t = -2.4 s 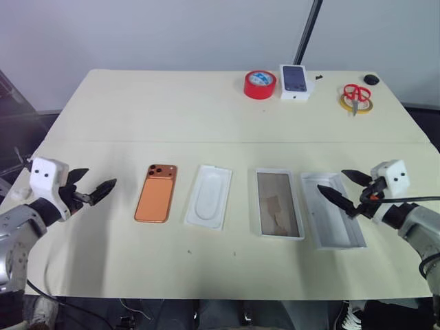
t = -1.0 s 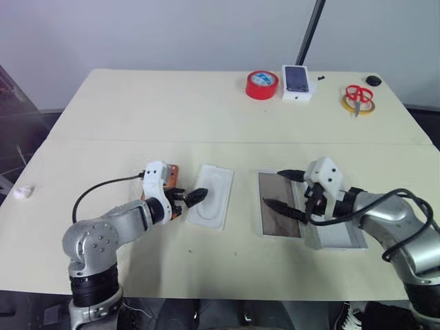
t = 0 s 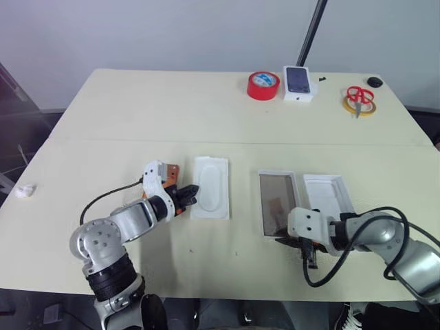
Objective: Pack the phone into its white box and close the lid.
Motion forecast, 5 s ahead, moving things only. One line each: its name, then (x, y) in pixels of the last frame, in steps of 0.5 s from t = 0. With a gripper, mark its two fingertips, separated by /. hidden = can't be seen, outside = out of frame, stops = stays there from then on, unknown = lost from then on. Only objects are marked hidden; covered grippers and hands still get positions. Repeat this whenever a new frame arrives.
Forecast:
orange phone: (157, 192) (157, 192) (157, 192) (157, 192) (157, 192) (157, 192) (157, 192) (158, 192) (176, 191) (174, 191) (183, 189)
white insert tray: (210, 188) (208, 175) (217, 170) (233, 183) (237, 186) stops
white box base with brown interior: (279, 204) (258, 197) (237, 188) stops
left gripper: (199, 186)/(197, 200) (195, 175)/(193, 189) (204, 169)/(201, 184) (228, 174)/(217, 183) (216, 179)/(203, 183) (195, 193)/(182, 187) (173, 199)/(159, 185) (144, 190)/(139, 195) (186, 190)/(169, 200) (185, 190)/(170, 200) (186, 189)/(174, 197)
right gripper: (274, 239)/(277, 232) (250, 233)/(253, 216) (241, 217)/(245, 191) (258, 201)/(266, 177) (257, 189)/(262, 174) (249, 188)/(251, 179) (240, 187)/(239, 183) (195, 203)/(195, 198) (193, 204)/(193, 199) (192, 204)/(192, 199) (207, 199)/(207, 194)

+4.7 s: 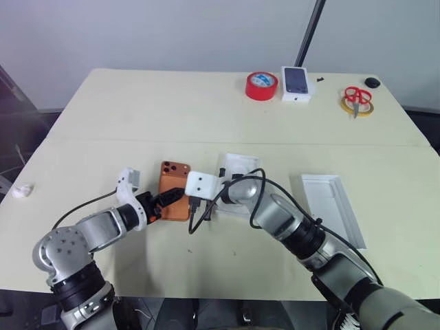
orange phone: (173, 191) (193, 186) (217, 180) (235, 180) (240, 184) (242, 186) (249, 190) (283, 208) (285, 210) stops
white box base with brown interior: (239, 187) (239, 187) (239, 187) (239, 187) (240, 187) (241, 187) (249, 191) (282, 208) (286, 210) stops
white box lid with orange phone picture: (333, 212) (333, 212) (333, 212) (333, 212) (333, 212) (333, 212) (334, 213) (341, 217) (345, 218) (346, 217) (337, 200)
left gripper: (185, 190)/(170, 199) (194, 187)/(183, 194) (216, 180)/(206, 187) (233, 177)/(222, 184) (234, 175)/(220, 182) (205, 179)/(201, 182) (230, 188)/(228, 190) (261, 204)/(259, 206) (251, 205)/(249, 207) (238, 208)/(236, 210) (238, 214)/(236, 215)
right gripper: (191, 204)/(191, 199) (223, 194)/(223, 190) (262, 182)/(263, 179) (286, 177)/(286, 174) (282, 177)/(283, 174) (271, 182)/(273, 180) (269, 190)/(270, 187) (302, 207)/(302, 204) (307, 211)/(312, 200) (312, 212)/(320, 196) (313, 198)/(320, 195)

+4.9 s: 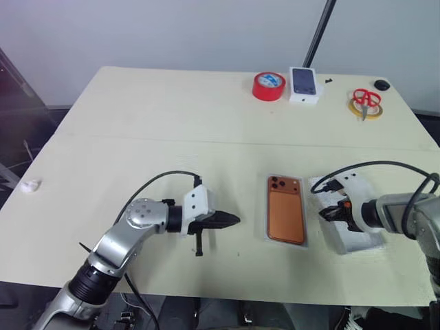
white box lid with orange phone picture: (346, 215) (304, 137) (237, 175) (252, 190) (265, 199) (266, 200) (270, 201) (285, 204) stops
left gripper: (241, 219)/(239, 221) (226, 192)/(224, 195) (223, 177)/(221, 179) (245, 190)/(243, 192) (265, 192)/(263, 195) (239, 185)/(236, 187) (247, 191)/(245, 193) (261, 196)/(259, 198) stops
right gripper: (319, 213)/(326, 208) (291, 136)/(295, 140) (227, 165)/(234, 171) (252, 165)/(259, 172) (296, 176)/(300, 170) (289, 189)/(291, 186) (292, 191)/(294, 188) (306, 197)/(307, 194) (309, 200)/(311, 197) (309, 203)/(310, 200) (310, 207)/(311, 203)

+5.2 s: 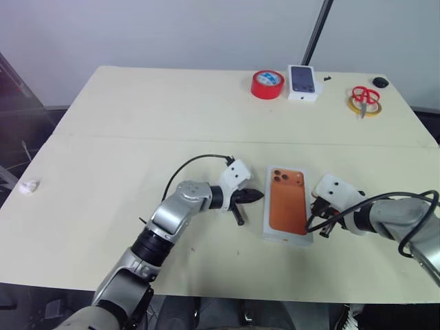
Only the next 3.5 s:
left gripper: (264, 195)/(262, 196) (265, 196)/(263, 198) (264, 202)/(262, 203) (259, 195)/(257, 197) (268, 195)/(266, 197) (253, 186)/(251, 188) (187, 171)/(185, 173) (140, 173)/(137, 175)
right gripper: (310, 208)/(311, 205) (310, 210)/(311, 207) (310, 210)/(311, 208) (319, 207)/(321, 205) (310, 223)/(312, 221) (305, 212)/(306, 210) (308, 172)/(310, 170) (306, 164)/(307, 162)

